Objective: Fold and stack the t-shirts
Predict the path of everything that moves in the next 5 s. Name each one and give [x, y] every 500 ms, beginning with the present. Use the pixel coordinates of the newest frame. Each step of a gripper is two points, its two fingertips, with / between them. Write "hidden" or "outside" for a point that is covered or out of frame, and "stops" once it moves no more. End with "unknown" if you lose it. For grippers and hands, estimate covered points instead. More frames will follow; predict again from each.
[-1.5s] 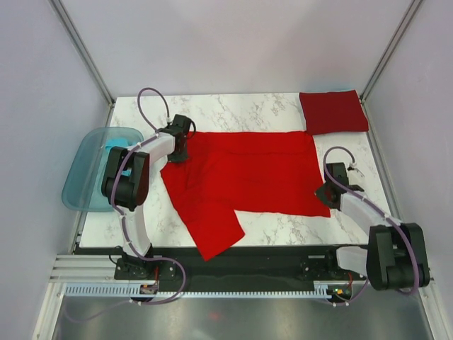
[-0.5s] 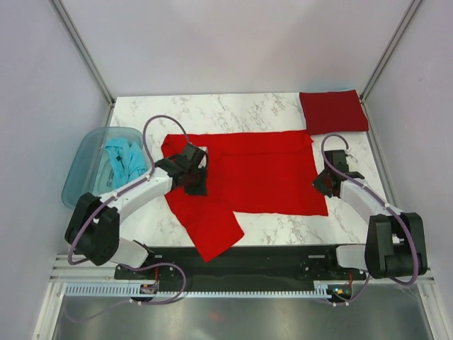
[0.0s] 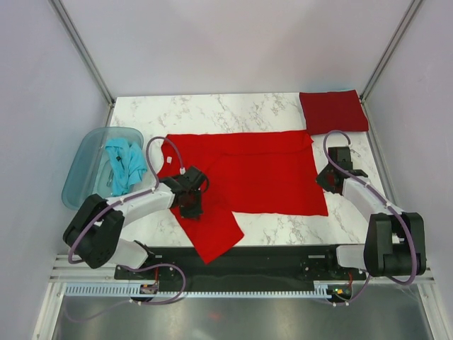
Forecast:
robot's left gripper: [199, 218]/[199, 218] [185, 221]/[185, 221] [214, 186]/[214, 186] [198, 204]/[198, 204] [199, 203]/[199, 203] [206, 216]/[206, 216] [187, 179]/[193, 179] [185, 175]/[193, 176] [187, 185]/[192, 186] [186, 183]/[186, 183] [179, 176]/[179, 176]
robot's right gripper: [318, 183]/[319, 183] [317, 182]/[318, 183] [311, 178]/[312, 179] [313, 184]/[313, 184] [320, 183]/[321, 183] [314, 156]/[316, 158] [308, 154]/[312, 157] [307, 162]/[311, 165] stops

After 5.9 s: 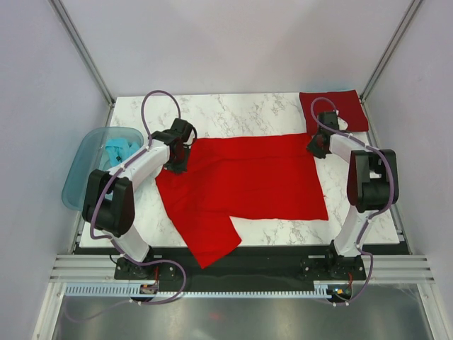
robot's left gripper: [178, 173]/[178, 173] [178, 172]/[178, 172] [178, 163]/[178, 163] [178, 164]/[178, 164] [177, 160]/[177, 160] [175, 157]/[175, 157] [171, 153]/[171, 153] [165, 153]/[165, 153] [163, 143]/[163, 143] [162, 171]/[163, 172] [180, 138]/[184, 139]
robot's right gripper: [310, 151]/[314, 154] [313, 153]/[314, 154] [313, 150]/[315, 151] [314, 152]/[316, 153] [316, 150]/[316, 150] [314, 148]/[314, 148] [311, 150]/[311, 150] [311, 153]/[311, 153] [311, 144]/[311, 144] [307, 159]/[308, 159] [301, 137]/[302, 138]

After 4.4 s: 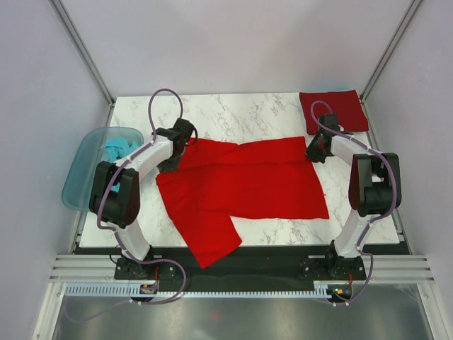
robot's left gripper: [161, 171]/[161, 171] [176, 143]/[181, 145] [189, 144]/[193, 145] [169, 141]/[174, 141] [172, 134]/[177, 133] [183, 137]/[188, 137] [186, 193]/[191, 193] [181, 194]/[186, 195] [179, 151]/[186, 151] [190, 131]/[193, 131] [182, 133]/[186, 133]
robot's right gripper: [308, 159]/[308, 159] [303, 140]/[304, 141] [296, 141]/[297, 141] [302, 135]/[303, 135] [298, 131]/[300, 131] [293, 136]/[295, 137] [300, 167]/[302, 168] [306, 168]/[308, 169] [303, 142]/[306, 144] [302, 145]/[305, 147] [305, 150]/[308, 151]

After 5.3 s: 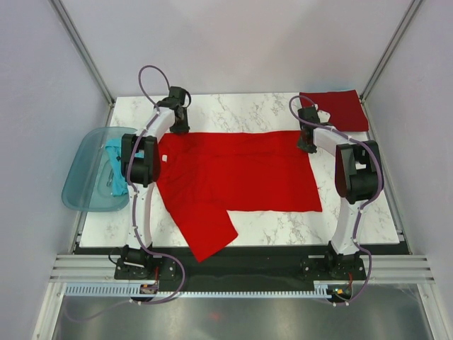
robot's left gripper: [180, 134]/[184, 133] [185, 127]/[188, 126] [188, 135]/[190, 134] [186, 135]/[188, 134] [187, 131]/[191, 130] [209, 170]/[215, 173] [218, 232]/[224, 238] [217, 237]/[224, 244] [214, 243]/[221, 250] [216, 246]/[216, 246] [216, 236]/[216, 236]
robot's right gripper: [305, 150]/[308, 151] [301, 143]/[303, 144] [298, 153]/[300, 154] [303, 155]/[305, 156] [298, 137]/[302, 138] [298, 150]/[305, 153] [300, 154]/[307, 157] [302, 156]/[310, 159] [304, 155]/[311, 158] [305, 164]/[311, 167] [292, 166]/[299, 170]

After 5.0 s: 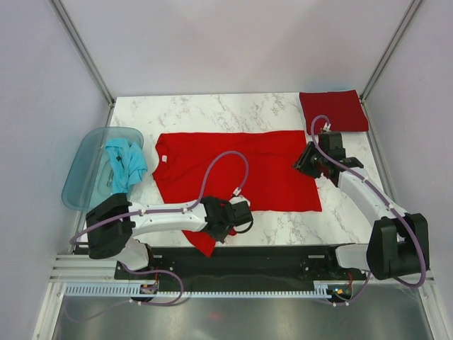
robot's left gripper: [216, 234]/[216, 234] [205, 215]/[205, 215] [207, 201]/[211, 204] [185, 144]/[192, 145] [179, 148]/[185, 149] [180, 151]/[186, 151] [183, 152]/[184, 152] [185, 158]/[185, 158] [179, 154]/[184, 156] stops
robot's right gripper: [292, 167]/[298, 170] [292, 169]/[298, 172] [291, 170]/[298, 174] [281, 165]/[288, 167] [280, 161]/[287, 164] stops

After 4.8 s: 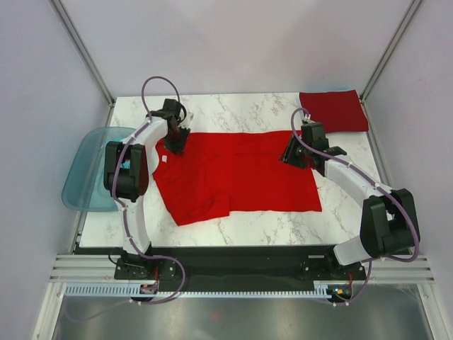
robot's left gripper: [177, 153]/[182, 155] [181, 156]/[181, 156] [182, 155]/[182, 155] [189, 164]/[189, 164] [201, 180]/[201, 180] [197, 174]/[201, 175] [171, 143]/[175, 142] [176, 147]/[179, 146] stops
robot's right gripper: [280, 159]/[287, 162] [280, 159]/[287, 161] [280, 159]/[287, 161] [279, 158]/[286, 160] [278, 160]/[285, 162] [278, 161]/[285, 163] [234, 163]/[240, 165] [206, 171]/[213, 173] [201, 178]/[207, 179] [201, 181]/[206, 181] [206, 181]/[206, 181]

